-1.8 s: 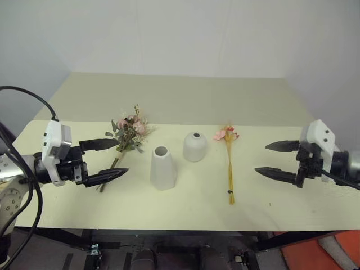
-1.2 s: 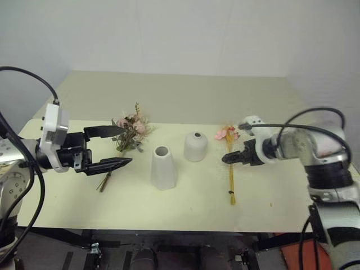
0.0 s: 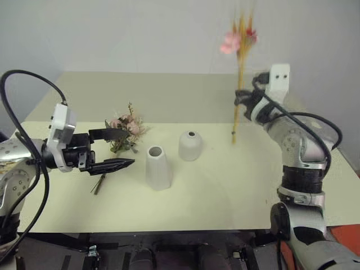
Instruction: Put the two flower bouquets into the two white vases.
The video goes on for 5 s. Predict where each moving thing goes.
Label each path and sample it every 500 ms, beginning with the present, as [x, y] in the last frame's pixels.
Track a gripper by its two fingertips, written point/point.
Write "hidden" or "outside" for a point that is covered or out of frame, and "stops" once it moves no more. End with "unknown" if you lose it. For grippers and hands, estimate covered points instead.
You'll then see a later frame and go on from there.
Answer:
wheat and pink flower bouquet: [240, 72] [213, 40] [204, 48] [199, 52] [202, 57] [204, 56] [205, 59] [203, 68] [198, 76] [197, 85] [199, 90]
left gripper: [129, 133]/[135, 161] [128, 132]/[134, 157] [126, 132]/[133, 157] [125, 133]/[133, 157] [123, 134]/[132, 159] [123, 134]/[132, 159] [124, 134]/[132, 159] [123, 134]/[132, 160] [123, 134]/[132, 160] [121, 133]/[130, 157] [112, 136]/[123, 155]
right gripper: [237, 92]/[235, 94] [208, 61]/[205, 62] [200, 72]/[196, 72] [196, 77]/[192, 78] [199, 81]/[195, 82] [200, 80]/[196, 81] [201, 82]/[197, 82] [200, 88]/[196, 89] [197, 95]/[193, 95] [197, 104]/[189, 106] [206, 115]/[193, 124]

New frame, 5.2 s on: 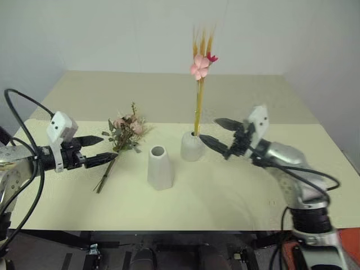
pink rose bouquet with greenery: [124, 143] [124, 143] [123, 143] [121, 143] [133, 97] [146, 52] [164, 49] [171, 59] [175, 67] [171, 71] [167, 74]
left gripper: [104, 139]/[118, 155] [113, 152]/[117, 157] [115, 156]/[118, 158] [114, 157]/[115, 160] [134, 125]/[137, 127] [155, 92]/[159, 95] [170, 94]/[175, 97] [172, 107]/[177, 110] [173, 117]/[178, 120] [170, 119]/[175, 123] [169, 121]/[173, 124]
right gripper: [214, 120]/[199, 136] [230, 132]/[222, 156] [234, 132]/[228, 159] [235, 129]/[229, 157] [238, 132]/[233, 160] [242, 135]/[237, 162] [246, 136]/[240, 163] stops

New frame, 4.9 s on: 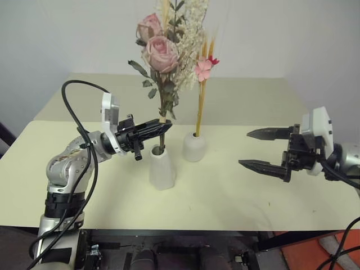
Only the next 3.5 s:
pink rose bouquet with greenery: [168, 74] [167, 74] [165, 75] [162, 85] [152, 91] [144, 106] stops
left gripper: [169, 121]/[173, 124] [169, 120]/[172, 123] [167, 122]/[171, 126] [160, 136]/[164, 142] [131, 147]/[139, 164] [108, 142]/[117, 163] [111, 142]/[120, 164] [123, 143]/[131, 165]
right gripper: [246, 134]/[238, 161] [246, 134]/[238, 161] [245, 134]/[237, 161] [245, 135]/[236, 161] [245, 137]/[237, 163] [247, 139]/[240, 165] [258, 139]/[250, 164] [272, 141]/[262, 164]

